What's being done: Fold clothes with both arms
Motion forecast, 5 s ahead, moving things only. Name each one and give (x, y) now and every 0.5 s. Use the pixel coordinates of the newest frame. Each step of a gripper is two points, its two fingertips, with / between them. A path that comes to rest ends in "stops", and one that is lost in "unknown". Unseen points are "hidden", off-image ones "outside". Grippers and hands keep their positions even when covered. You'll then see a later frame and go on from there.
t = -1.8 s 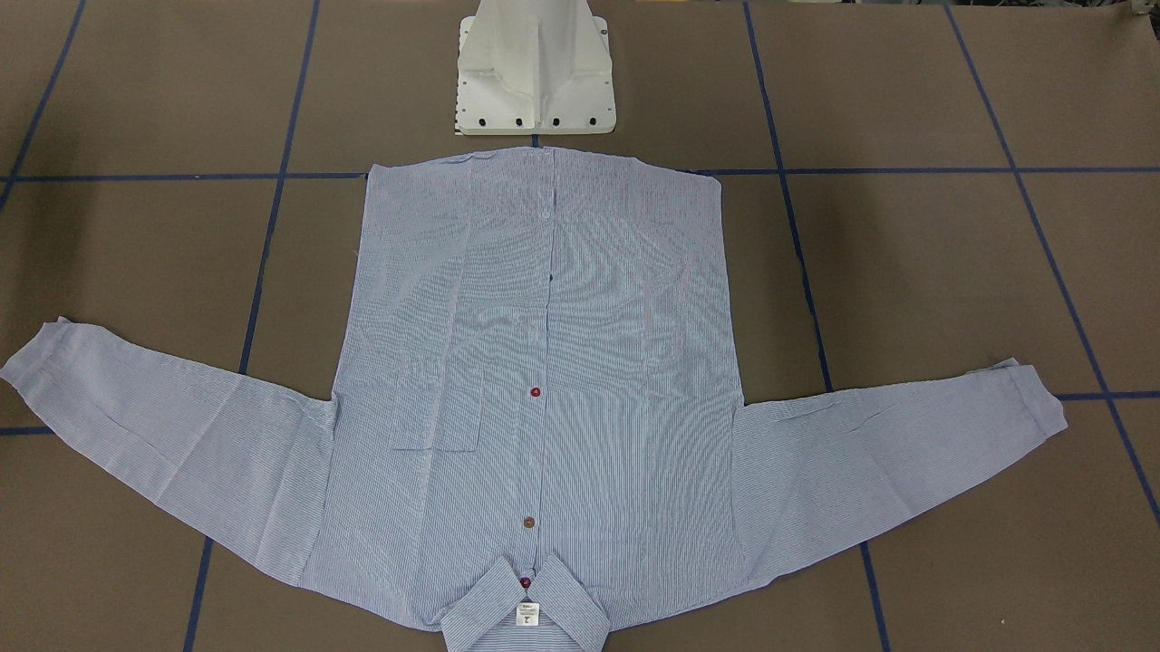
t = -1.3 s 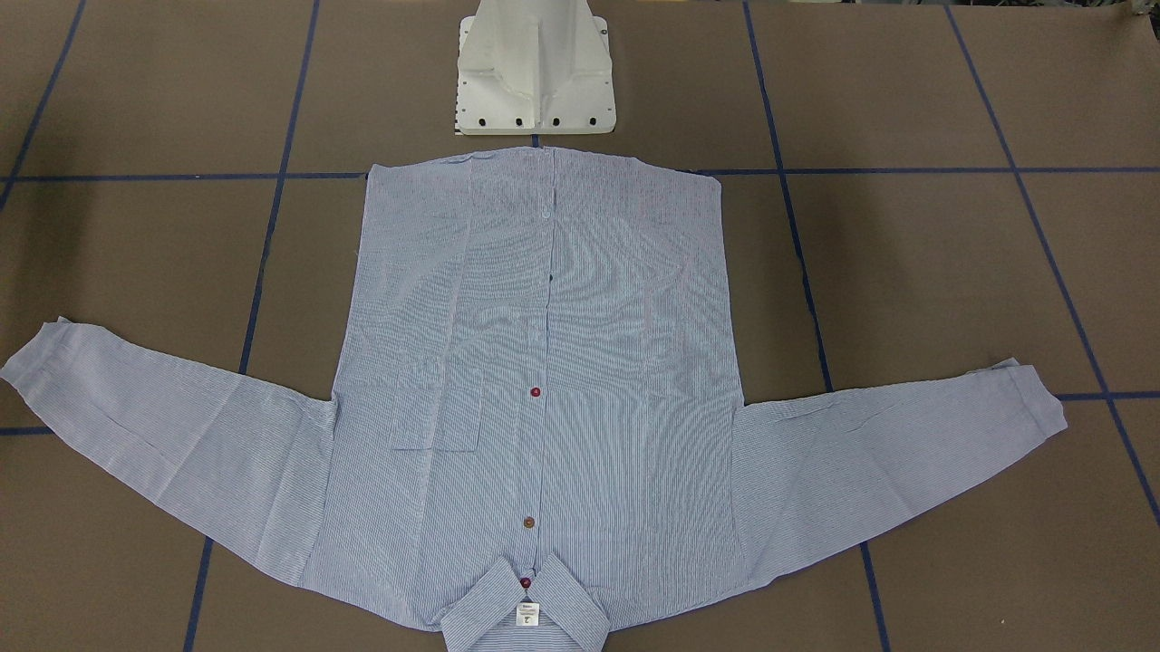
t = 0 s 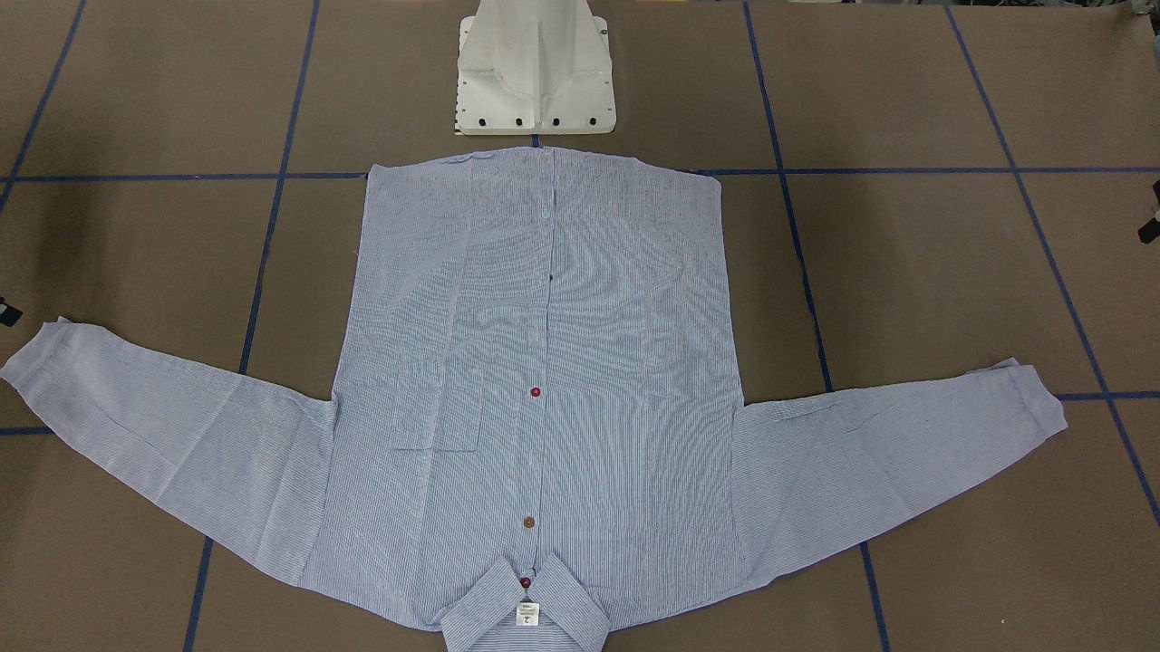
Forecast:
light blue striped shirt: (533, 413) (533, 413) (533, 413) (533, 413) (534, 413) (540, 413) (562, 411) (585, 409) (589, 409) stops
robot's left gripper: outside/(1143, 241) outside/(1143, 239) outside/(1143, 236) outside/(1144, 236) outside/(1144, 236) outside/(1144, 235) outside/(1140, 220) outside/(1133, 195) outside/(1131, 183) outside/(1131, 182) outside/(1132, 200)
robot's right gripper: (14, 321)/outside (52, 342)/(9, 317) (72, 340)/(33, 315) (71, 340)/(45, 322) (66, 335)/(66, 334) (139, 358)/(139, 358) (361, 379)/(361, 379) (527, 393)/(527, 393) (606, 393)/(606, 393) (635, 385)/(635, 385) (671, 379)/(637, 377)

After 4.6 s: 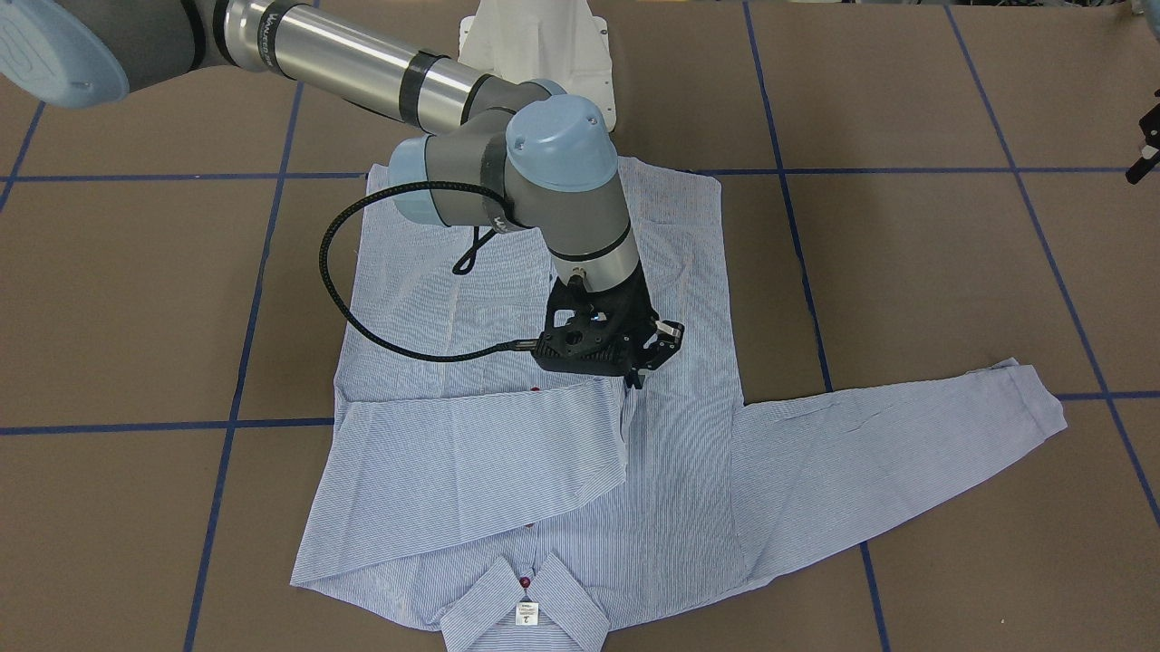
light blue striped shirt: (594, 407) (594, 407) (594, 407) (594, 407) (594, 407) (594, 407) (594, 407) (587, 408) (577, 409) (564, 407) (543, 400)
robot's left gripper: outside/(1131, 183) outside/(1132, 215) outside/(1095, 299) (1130, 356)/(1067, 348) (1089, 364)/(1038, 363) (1050, 365)/(1009, 365) (1030, 371)/(1014, 371) (1009, 382)/(1008, 382) (919, 410)/(918, 410) (656, 371)/(655, 370) (488, 356)/(487, 356)
robot's right gripper: (638, 384)/(637, 384) (689, 374)/(633, 369) (607, 375)/(537, 356) (418, 362)/(357, 339) (366, 369)/(307, 343) (363, 371)/(305, 346) (364, 372)/(306, 346) (365, 371)/(307, 345) (330, 382)/(270, 357) (238, 399)/(176, 374) (146, 404)/(80, 379)

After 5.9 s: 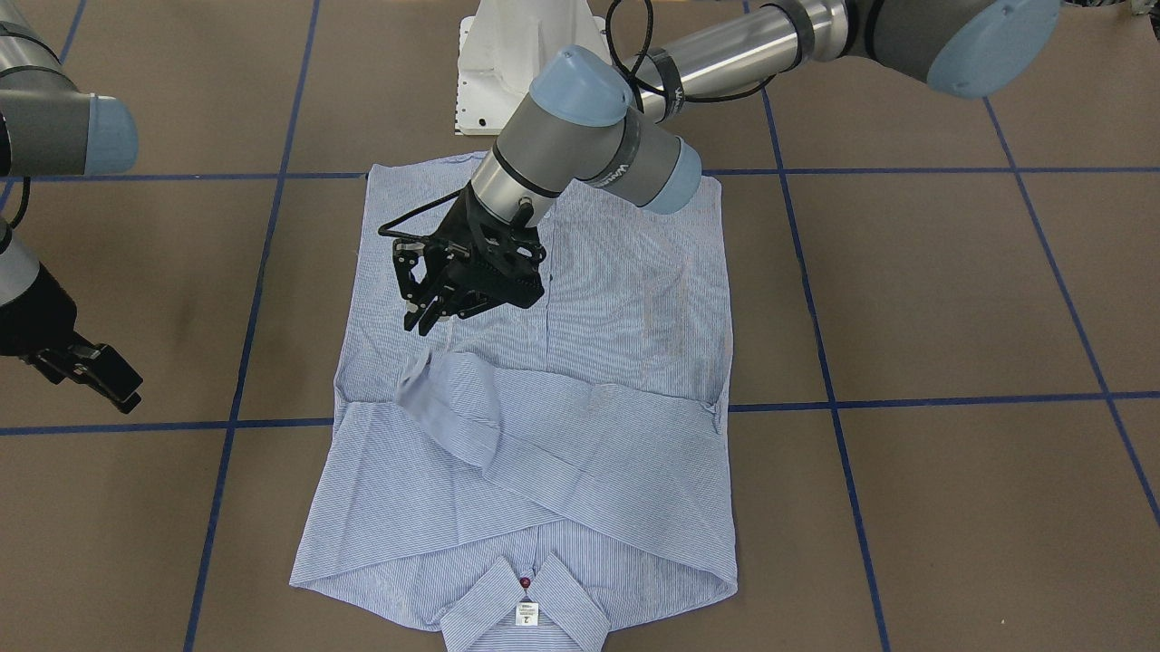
robot's left gripper: (420, 331)/(408, 327) (412, 329)/(349, 309) (484, 258)/(414, 231) (608, 204)/(545, 169) (647, 178)/(586, 143) (654, 179)/(592, 144) (655, 179)/(592, 144) (660, 181)/(596, 146) (662, 180)/(599, 146) stops
robot's right gripper: (130, 407)/(64, 381) (132, 402)/(68, 375) (214, 307)/(157, 285) (345, 218)/(298, 198) (385, 175)/(349, 155) (388, 174)/(357, 155) (385, 175)/(364, 162) (388, 177)/(367, 164) (386, 177)/(368, 166) (385, 177)/(371, 168) (378, 172)/(378, 172)

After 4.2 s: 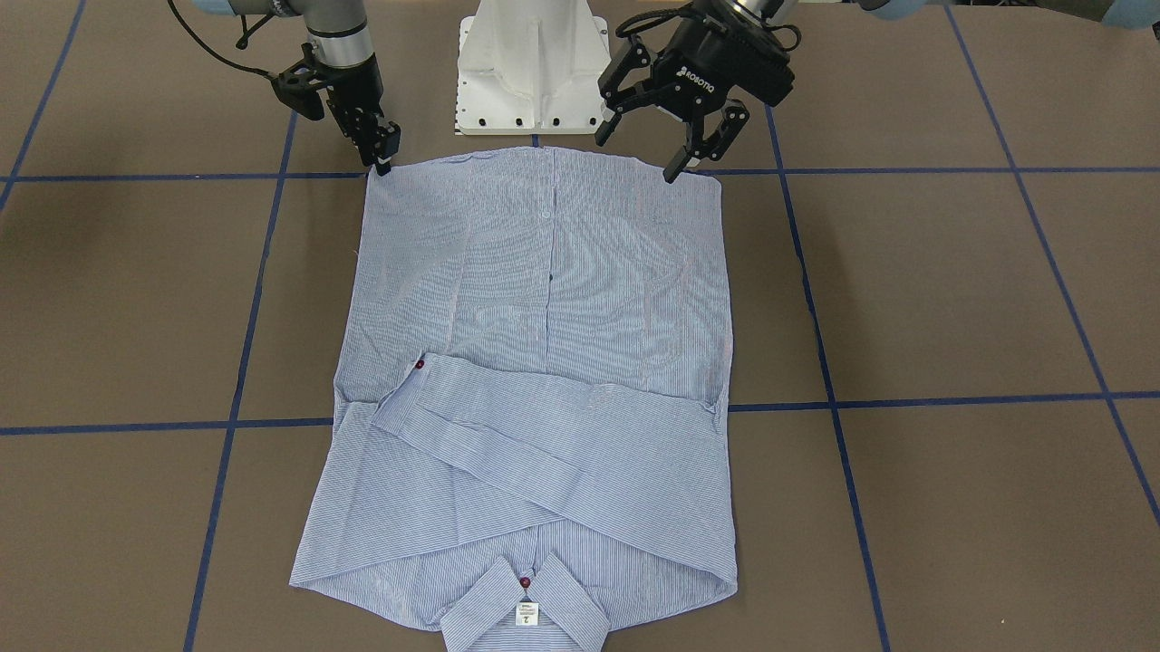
robot's left gripper: (663, 180)/(600, 145) (667, 178)/(604, 144) (686, 180)/(626, 153) (756, 170)/(703, 158) (761, 180)/(713, 178) (753, 183)/(708, 184) (735, 175)/(694, 177) (720, 182)/(686, 185) (715, 182)/(684, 185) stops
robot's right gripper: (384, 177)/(370, 169) (383, 176)/(373, 169) (379, 169)/(379, 169) (384, 158)/(384, 157) (379, 156)/(379, 156) (360, 158)/(360, 158) stops

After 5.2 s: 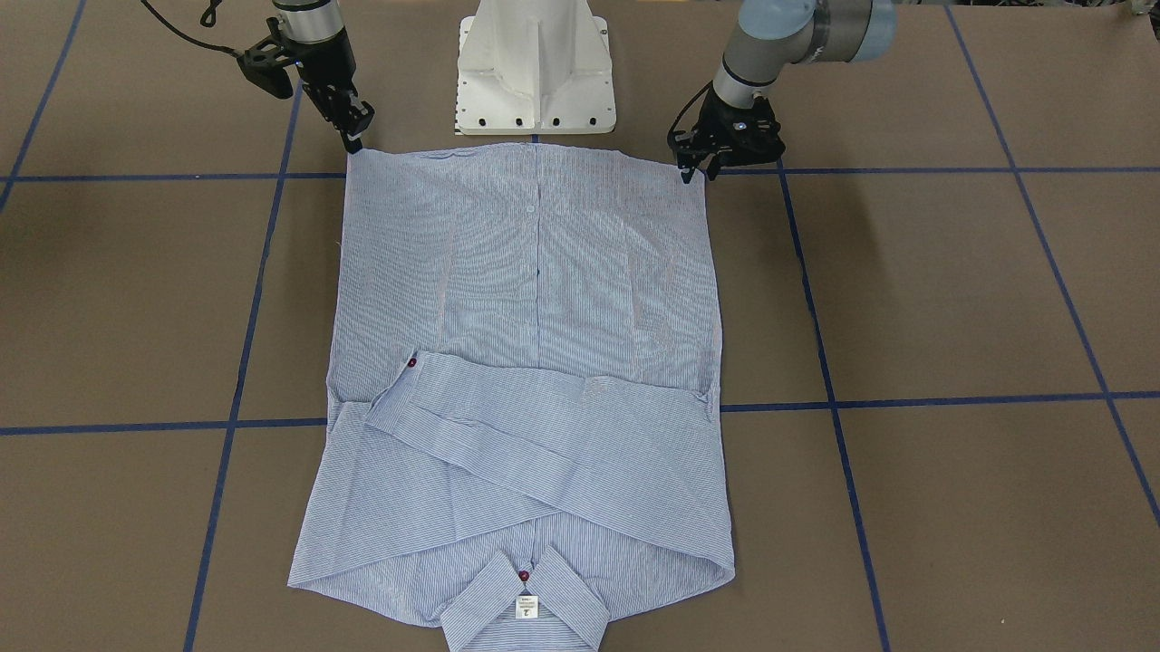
light blue striped shirt: (524, 393) (523, 389) (522, 385) (522, 383) (522, 381) (522, 394) (522, 412) (523, 435) (524, 455) stops
robot's left gripper: (708, 179)/(684, 181) (693, 173)/(692, 173) (680, 140)/(679, 140) (668, 107)/(667, 107) (694, 138)/(694, 138) (734, 170)/(733, 171) (723, 246)/(723, 246) (733, 322)/(733, 322) (725, 397)/(725, 397) (735, 458)/(735, 458) (751, 488)/(751, 488)
robot's right gripper: (355, 155)/(355, 155) (355, 154)/(355, 154) (351, 149)/(351, 149) (339, 145)/(339, 145) (341, 164)/(341, 164) (310, 183)/(310, 183) (305, 231)/(305, 231) (296, 312)/(296, 312) (272, 405)/(272, 404) (282, 489)/(282, 489) (297, 523)/(297, 523)

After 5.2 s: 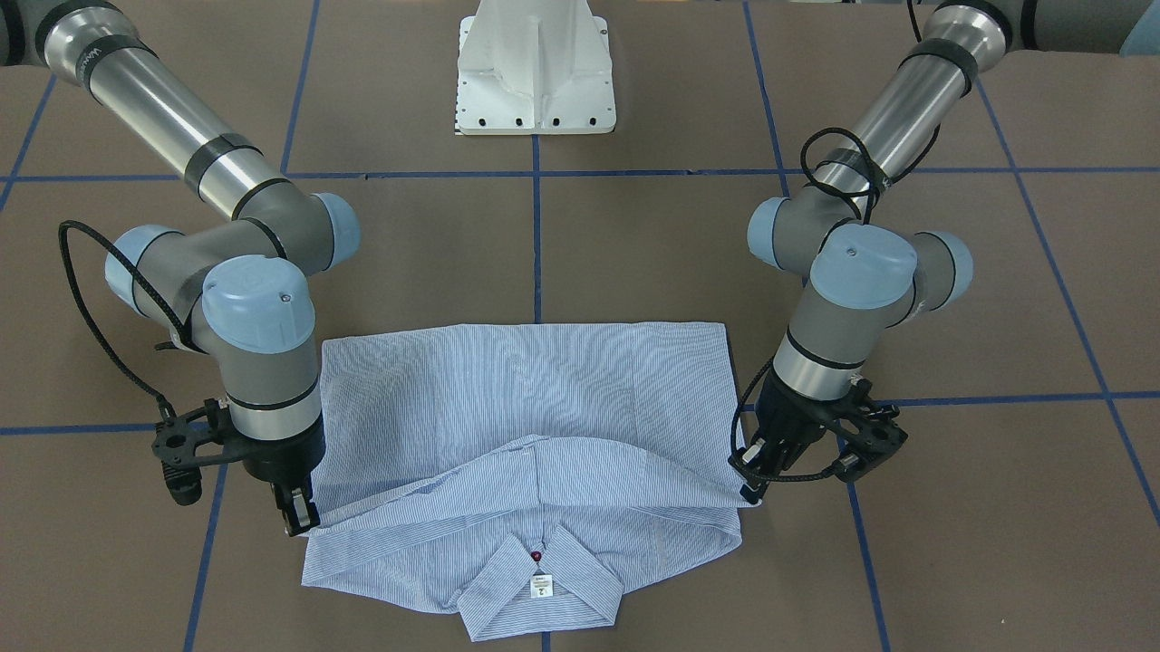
light blue striped shirt: (526, 465) (526, 466) (526, 467) (526, 467) (526, 467) (526, 467) (526, 467) (526, 467) (526, 467) (525, 467) (497, 434)
robot's left gripper: (749, 497)/(749, 497) (741, 511)/(741, 512) (741, 516)/(741, 517) (746, 522)/(744, 522) (770, 525)/(757, 533) (787, 523)/(773, 530) (785, 518)/(771, 524) (789, 513)/(774, 519) (789, 513)/(775, 519) (794, 510)/(780, 516) (793, 502)/(779, 508)
robot's right gripper: (298, 531)/(298, 531) (294, 541)/(294, 541) (290, 545)/(290, 545) (295, 548)/(295, 547) (302, 576)/(290, 540) (306, 547)/(291, 502) (322, 411)/(304, 377) (333, 374)/(315, 343) (332, 371)/(315, 340) (332, 360)/(329, 354) (331, 334)/(331, 334)

